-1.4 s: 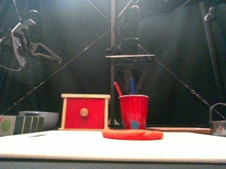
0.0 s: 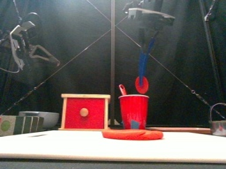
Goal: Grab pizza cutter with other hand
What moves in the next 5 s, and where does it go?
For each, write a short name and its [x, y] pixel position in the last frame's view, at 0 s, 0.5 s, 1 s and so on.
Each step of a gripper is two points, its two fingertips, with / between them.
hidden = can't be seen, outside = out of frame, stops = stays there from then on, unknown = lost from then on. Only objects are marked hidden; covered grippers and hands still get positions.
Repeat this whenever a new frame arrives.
pizza cutter with blue handle and red wheel: [143, 67] [141, 54] [139, 63] [137, 73] [131, 73] [125, 78] [111, 87] [99, 93] [99, 94] [99, 97] [97, 100]
left gripper: [59, 63]/[58, 65] [63, 57]/[61, 59] [64, 54]/[63, 56] [68, 60]/[66, 62] [70, 62]/[68, 64] [81, 68]/[79, 71] [98, 71]/[97, 77] [102, 78]/[102, 83] [99, 92]/[98, 93] [97, 97]/[97, 95] [96, 100]/[96, 98]
right gripper: [143, 53]/[148, 53] [154, 40]/[156, 43] [158, 51]/[160, 53] [156, 61]/[158, 63] [150, 65]/[152, 67] [145, 70]/[146, 73] [132, 77]/[135, 80] [122, 81]/[125, 84] [121, 82]/[124, 85] [122, 86]/[125, 88] [123, 91]/[126, 92]

